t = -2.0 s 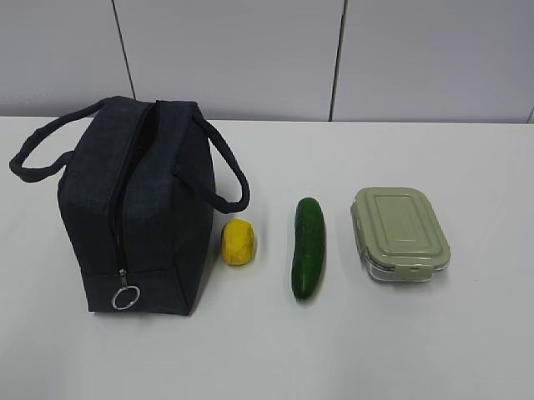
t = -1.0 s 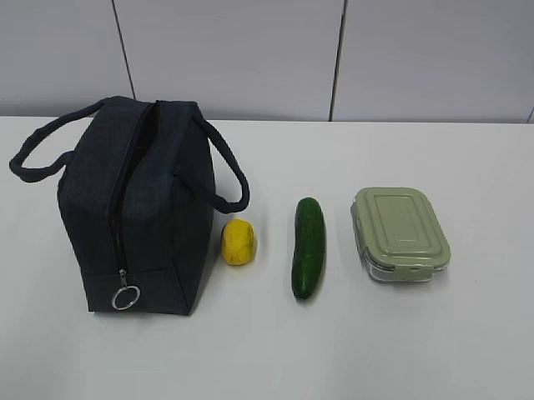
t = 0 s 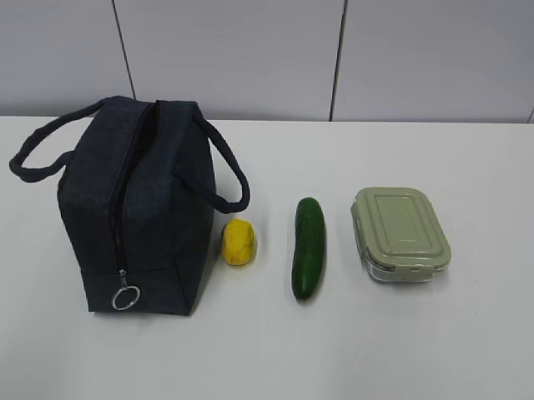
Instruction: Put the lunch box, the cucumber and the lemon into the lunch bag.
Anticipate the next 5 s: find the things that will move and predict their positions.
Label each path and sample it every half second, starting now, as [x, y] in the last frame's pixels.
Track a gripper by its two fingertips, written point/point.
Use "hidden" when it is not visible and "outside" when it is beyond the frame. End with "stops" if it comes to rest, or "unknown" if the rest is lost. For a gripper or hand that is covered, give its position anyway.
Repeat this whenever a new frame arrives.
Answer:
robot's right gripper: outside outside [522, 280]/outside [453, 213]/[470, 219] [483, 211]/[499, 222] [463, 214]/[474, 227] [449, 214]/[462, 228] [443, 210]/[460, 227] [434, 202]/[452, 220] [427, 210]/[444, 229] [421, 213]/[437, 232]

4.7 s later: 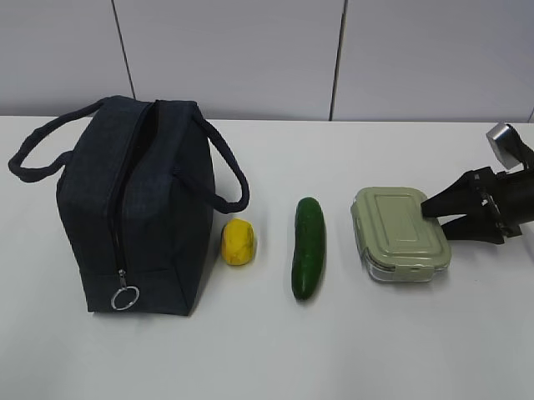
dark blue lunch bag: [136, 207] [136, 207] [136, 207] [136, 207] [136, 207] [136, 207] [136, 207] [136, 207] [136, 207] [135, 207] [119, 199]
green-lidded lunch box: [400, 234] [400, 234] [398, 235] [392, 236] [386, 237] [380, 238] stops
robot's left gripper: outside outside outside outside outside outside outside outside [22, 174]/[49, 172] [57, 159]/[82, 157] [64, 168]/[82, 168]
robot's right gripper: [425, 211]/[441, 230] [412, 220]/[427, 239] [407, 221]/[422, 240] [394, 223]/[409, 242] [395, 223]/[407, 239] stops

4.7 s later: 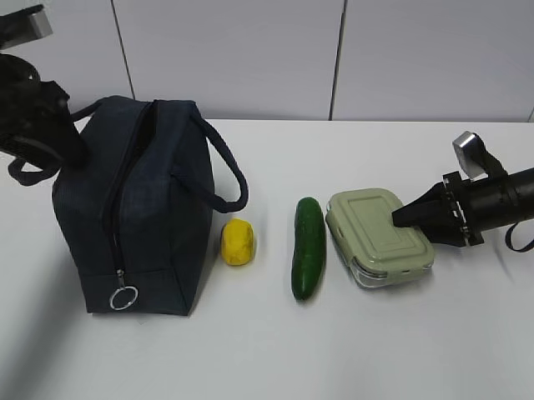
dark blue lunch bag: [134, 208] [111, 194] [87, 180] [83, 176] [95, 179] [97, 180] [100, 181] [111, 183] [128, 189] [133, 189] [128, 188]
green-lidded lunch box: [380, 238] [379, 236] [379, 234] [377, 229] [374, 213] [366, 186] [332, 159] [289, 132] [244, 126] [235, 138] [232, 153]
robot's left gripper: [60, 164]/[85, 163] [71, 165]/[74, 165] [36, 118]/[38, 118] [42, 124]/[44, 125] [57, 128]/[59, 129] [60, 129]/[62, 129] [67, 130]/[69, 131] [86, 134]/[88, 134] [100, 135]/[102, 135] [117, 134]/[118, 134] [125, 133]/[127, 133]
robot's right gripper: [396, 223]/[404, 235] [396, 223]/[404, 235] [396, 222]/[404, 235] [392, 218]/[400, 232] [388, 201]/[398, 214] [386, 173]/[396, 187] [349, 143]/[359, 159] [310, 107]/[320, 125] [261, 103]/[273, 122] [257, 106]/[269, 124] [255, 139]/[267, 156]

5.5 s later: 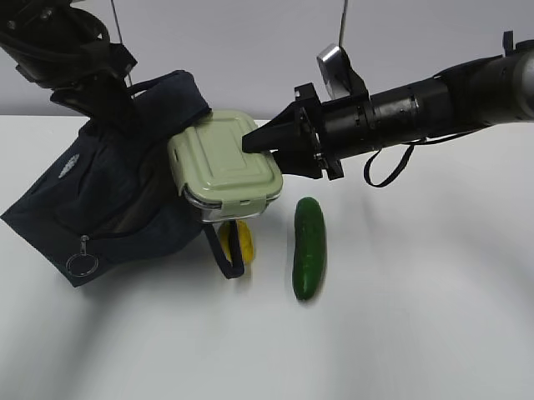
dark blue lunch bag: [122, 188] [143, 185] [152, 188] [148, 197] [145, 206] [143, 214] [138, 217] [137, 221] stops
green-lidded lunch box: [224, 165] [208, 153] [205, 152] [181, 179] [163, 200] [154, 209] [154, 215] [154, 231] stops
robot's left gripper: [137, 131]/[138, 132] [151, 137]/[152, 137] [154, 137]/[156, 137] [160, 136]/[161, 136] [162, 136]/[164, 136] [174, 146]/[176, 146] [175, 146]/[176, 146] [174, 147]/[176, 147] [174, 147]/[175, 147] [172, 148]/[174, 148] [168, 150]/[170, 150]
robot's right gripper: [243, 146]/[254, 163] [224, 127]/[236, 144] [221, 127]/[234, 142] [196, 161]/[210, 174] [172, 164]/[189, 174] [164, 179]/[182, 189] [163, 184]/[180, 193] [154, 176]/[173, 189] [181, 179]/[197, 192] [264, 135]/[277, 150] [317, 132]/[337, 139]

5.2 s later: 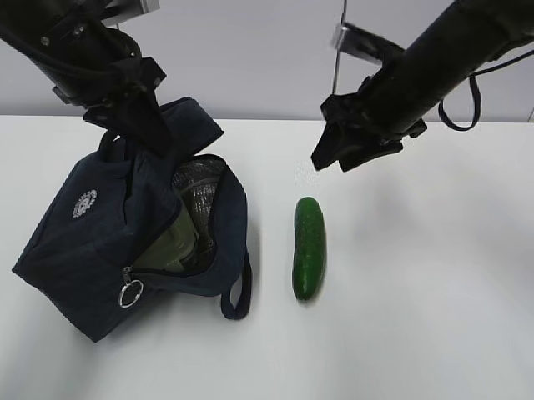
green cucumber: [309, 248] [309, 248] [309, 248] [304, 249] [298, 249] [296, 249] [306, 236] [317, 194] [290, 174] [245, 199] [210, 204]
robot's left gripper: [166, 150]/[168, 150] [161, 154]/[162, 154] [160, 156]/[161, 156] [159, 157]/[161, 157] [159, 157]/[161, 157] [159, 157]/[161, 157] [159, 157]/[161, 157] [161, 154]/[162, 154] [157, 152]/[158, 152] stops
robot's right gripper: [315, 165]/[337, 167] [315, 190]/[341, 187] [297, 228]/[322, 228] [292, 239]/[317, 240] [286, 241]/[311, 244] [285, 243]/[306, 246] [291, 231]/[310, 231] [323, 174]/[341, 175] [280, 162]/[296, 168] [239, 177]/[252, 188] [203, 185]/[215, 198]

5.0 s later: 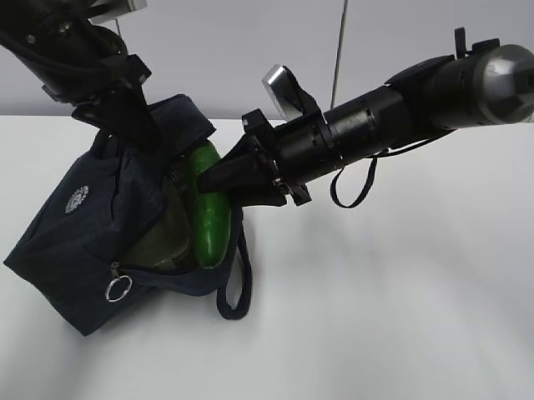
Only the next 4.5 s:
dark blue lunch bag: [129, 218] [130, 217] [131, 217] [131, 217] [130, 217] [129, 216] [116, 206] [107, 200] [104, 198] [102, 198]
green-lidded lunch box: [152, 227] [153, 227] [153, 227] [154, 227] [154, 225] [154, 222] [141, 211] [129, 205] [127, 204] [125, 203]
green cucumber: [210, 204] [194, 195] [183, 203] [169, 216] [159, 220] [145, 225] [119, 219] [105, 213] [102, 211] [99, 210]
yellow lemon: hidden hidden hidden hidden hidden hidden [216, 233] [207, 231] stops
robot's left gripper: [156, 148]/[158, 148] [159, 147]/[160, 147] [161, 147]/[162, 147] [161, 147]/[162, 147] [161, 147]/[162, 147] [155, 145]/[157, 145] [122, 134]/[123, 134] [105, 129]/[107, 129] [104, 126]/[110, 125] [91, 127]/[107, 126]
robot's right gripper: [203, 185]/[215, 198] [186, 175]/[199, 185] [181, 180]/[193, 191] [163, 198]/[177, 211] [168, 186]/[183, 206] [236, 153]/[247, 171] [269, 167]/[286, 177] [265, 178]/[281, 185] [262, 180]/[278, 186] [257, 181]/[273, 187]

